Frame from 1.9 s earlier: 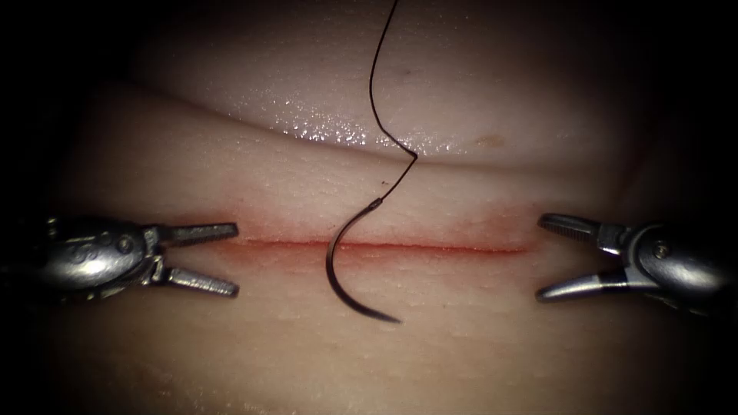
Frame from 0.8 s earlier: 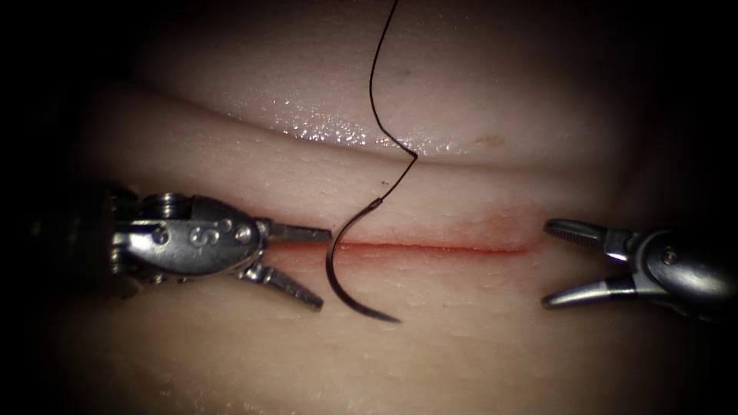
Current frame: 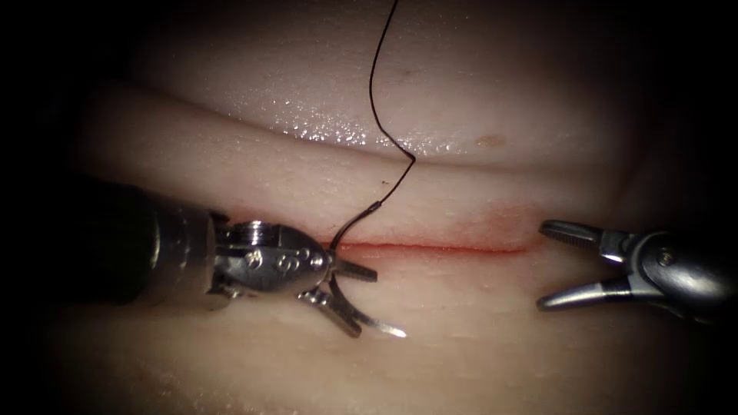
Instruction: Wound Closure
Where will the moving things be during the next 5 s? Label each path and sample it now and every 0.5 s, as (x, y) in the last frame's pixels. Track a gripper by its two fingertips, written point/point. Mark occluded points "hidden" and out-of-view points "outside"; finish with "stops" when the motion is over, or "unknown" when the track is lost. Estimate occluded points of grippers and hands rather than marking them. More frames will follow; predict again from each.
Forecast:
curved suture needle: (352, 273) (348, 261) (329, 205) (337, 209) (344, 213) (350, 217) (355, 222) (360, 226) (368, 218) (377, 206) (382, 204)
black suture thread: (386, 108) (368, 96) (352, 48) (365, 51) (379, 53) (386, 54) (391, 56) (397, 57) (406, 55) (416, 52) (421, 52)
left gripper: (376, 277)/(359, 333) (393, 310)/(386, 331) (377, 255)/(369, 277) (377, 267)/(369, 290) (377, 280)/(369, 303) (381, 287)/(373, 311) (387, 294)/(378, 318) (392, 300)/(383, 325) (387, 281)/(380, 311) (380, 256)/(375, 291) (382, 235)/(379, 293)
right gripper: (541, 227)/(537, 305) (540, 227)/(536, 304) (529, 217)/(525, 294) (487, 184)/(487, 250) (444, 152)/(449, 206) (412, 142)/(416, 185) (382, 138)/(384, 169) (352, 134)/(351, 153) (356, 129)/(354, 144) (368, 122)/(365, 136) (373, 122)/(370, 133)

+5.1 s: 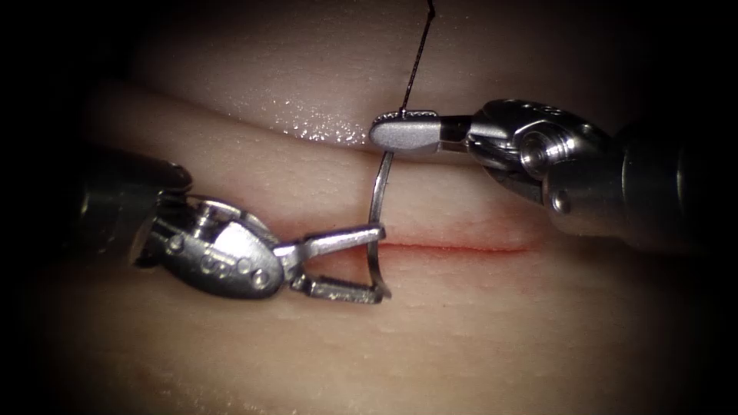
curved suture needle: (383, 205) (392, 200) (402, 199) (413, 197) (413, 190) (400, 183) (387, 176) (379, 172) stops
black suture thread: (421, 52) (430, 53) (434, 54) (443, 48) (436, 41) (418, 41) (399, 41) (387, 40) stops
left gripper: (384, 232)/(381, 296) (395, 243)/(393, 281) (402, 248)/(401, 278) (404, 247)/(403, 274) (391, 241)/(390, 264) (379, 236)/(379, 259) (368, 230)/(369, 253) (361, 227)/(362, 250) (361, 227)/(362, 250) (363, 226)/(364, 249) (367, 224)/(368, 247)
right gripper: (374, 122)/(370, 134) (383, 124)/(380, 135) (392, 125)/(388, 137) (410, 129)/(407, 155) (430, 131)/(429, 167) (443, 131)/(443, 167) (455, 132)/(457, 167) (462, 133)/(466, 167) (450, 137)/(452, 172) (430, 142)/(426, 177) (425, 139)/(413, 172)

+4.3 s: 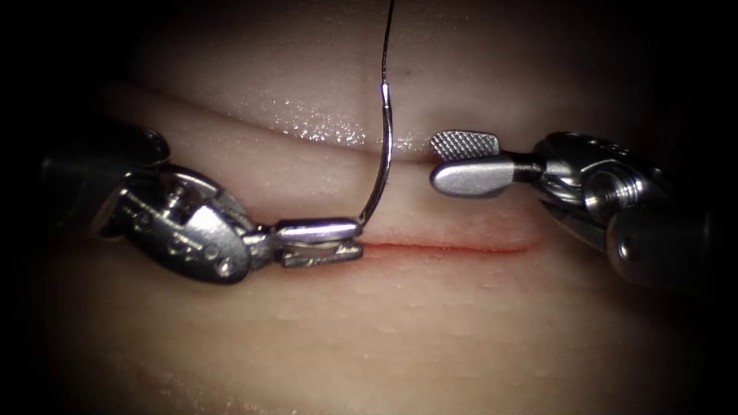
curved suture needle: (379, 172) (381, 169) (384, 167) (387, 166) (391, 168) (389, 167) (390, 167) (392, 166) (396, 167) (399, 167) (366, 182)
black suture thread: (387, 40) (387, 39) (387, 38) (390, 38) (393, 39) (391, 39) (392, 38) (395, 36) (399, 33) (403, 29) (369, 41)
left gripper: (361, 227)/(362, 250) (365, 225)/(366, 248) (369, 222)/(370, 245) (375, 222)/(376, 245) (382, 228)/(384, 249) (384, 229)/(386, 249) (385, 228)/(386, 248) (377, 223)/(380, 256) (355, 213)/(363, 275) (334, 204)/(346, 295) (319, 243)/(324, 293)
right gripper: (431, 143)/(431, 179) (427, 140)/(419, 174) (423, 138)/(406, 169) (420, 134)/(391, 161) (418, 128)/(376, 152) (406, 126)/(359, 149) (393, 127)/(345, 152) (382, 127)/(342, 151) (372, 119)/(347, 138) (362, 111)/(352, 126) (322, 119)/(317, 139)

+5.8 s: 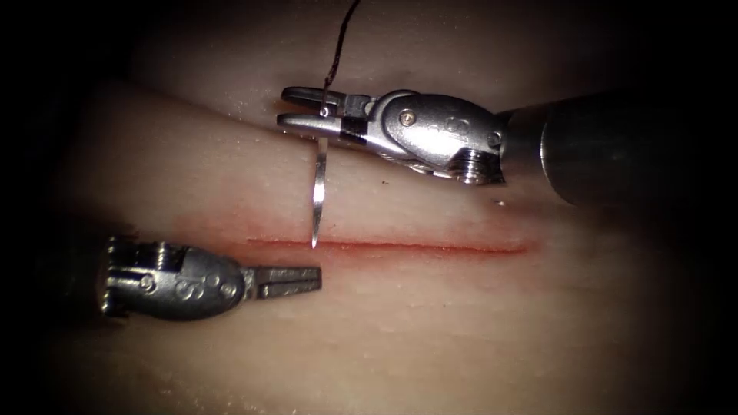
curved suture needle: (321, 172) (308, 159) (300, 159) (294, 160) (292, 162) (290, 169) (292, 180) (291, 197) (288, 218) (286, 231) (288, 237)
black suture thread: (339, 50) (325, 52) (316, 62) (305, 71) (297, 79) (294, 85) (298, 97) (301, 116) (305, 132) (310, 137) (311, 137)
left gripper: (321, 272)/(321, 285) (314, 269)/(314, 280) (310, 269)/(310, 279) (304, 276)/(305, 286) (300, 279)/(300, 289) (298, 278)/(298, 289) (295, 278)/(295, 289) (292, 279)/(292, 291) stops
right gripper: (281, 93)/(277, 120) (269, 84)/(264, 111) (260, 86)/(256, 113) (253, 90)/(250, 115) (250, 98)/(247, 122) (247, 106)/(245, 130) (247, 119)/(245, 143) (245, 143)/(244, 166) (242, 169)/(242, 191) (242, 185)/(241, 207) (243, 191)/(242, 213)

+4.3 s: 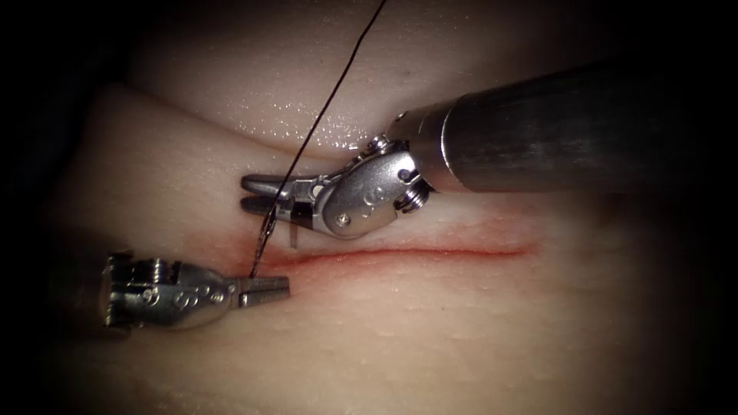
curved suture needle: (286, 228) (287, 234) (288, 241) (290, 247) (292, 254) (293, 260) (291, 275) (289, 290) stops
black suture thread: (309, 137) (311, 137) (312, 136) (315, 137) (319, 139) (323, 142) (326, 162) (329, 184) (330, 180) (334, 172) (345, 165)
left gripper: (288, 282)/(289, 294) (289, 283)/(290, 295) (290, 283)/(291, 296) (291, 284)/(292, 297) (291, 285)/(292, 298) (291, 287)/(292, 299) (291, 299)/(292, 311) (295, 318)/(295, 329) (298, 322)/(298, 333) stops
right gripper: (241, 182)/(241, 204) (243, 188)/(242, 211) (244, 195)/(243, 217) (246, 201)/(244, 224) (247, 209)/(246, 233) (249, 217)/(248, 241) (246, 231)/(247, 254) (244, 244)/(246, 267) (245, 248)/(247, 269) (247, 250)/(249, 271) (251, 251)/(253, 273)

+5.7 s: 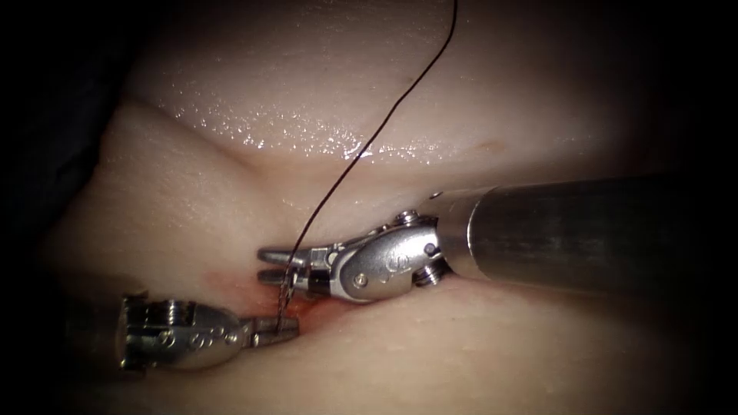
curved suture needle: (295, 288) (304, 287) (320, 271) (308, 252) (304, 223) (300, 205) (298, 192) (298, 186) (300, 179) stops
black suture thread: (361, 156) (379, 155) (408, 152) (404, 131) (421, 80) (411, 59) (403, 38) (401, 30) (400, 25) stops
right gripper: (257, 254)/(257, 277) (267, 253)/(266, 276) (283, 236)/(281, 259) (273, 214)/(272, 237) (272, 179)/(271, 201) (267, 162)/(265, 182) (265, 148)/(262, 166) (266, 146)/(263, 161) (268, 144)/(266, 157) (269, 142)/(267, 154) (269, 137)/(266, 150)

